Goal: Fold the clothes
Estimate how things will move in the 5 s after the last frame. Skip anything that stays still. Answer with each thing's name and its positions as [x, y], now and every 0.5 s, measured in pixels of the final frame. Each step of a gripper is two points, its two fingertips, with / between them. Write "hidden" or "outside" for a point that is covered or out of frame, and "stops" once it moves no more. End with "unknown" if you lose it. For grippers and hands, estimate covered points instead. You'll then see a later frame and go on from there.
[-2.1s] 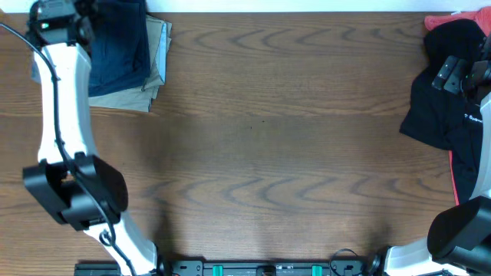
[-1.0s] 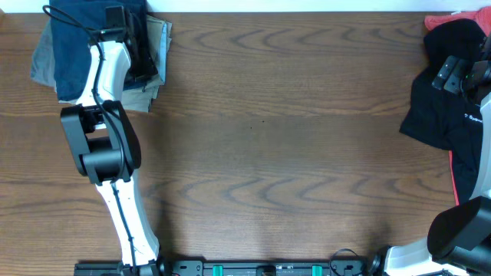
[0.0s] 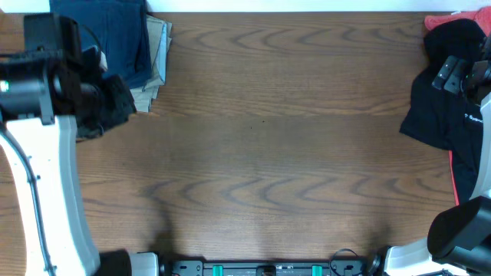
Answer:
robot's left gripper: [131, 102]/[132, 102] [142, 179]/[161, 175] [127, 207]/[173, 198] [130, 192]/[174, 183] [141, 185]/[181, 183] [136, 160]/[174, 156] [130, 155]/[167, 149] [125, 155]/[162, 147] stops

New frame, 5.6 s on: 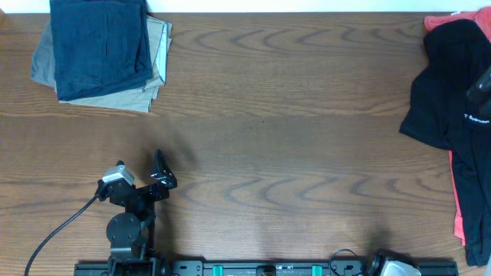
robot's right gripper: outside [480, 97]/outside [428, 147]/[487, 157] [368, 155]/[412, 152] [358, 148]/[400, 143] [356, 150]/[395, 148] [355, 152]/[393, 152] stops

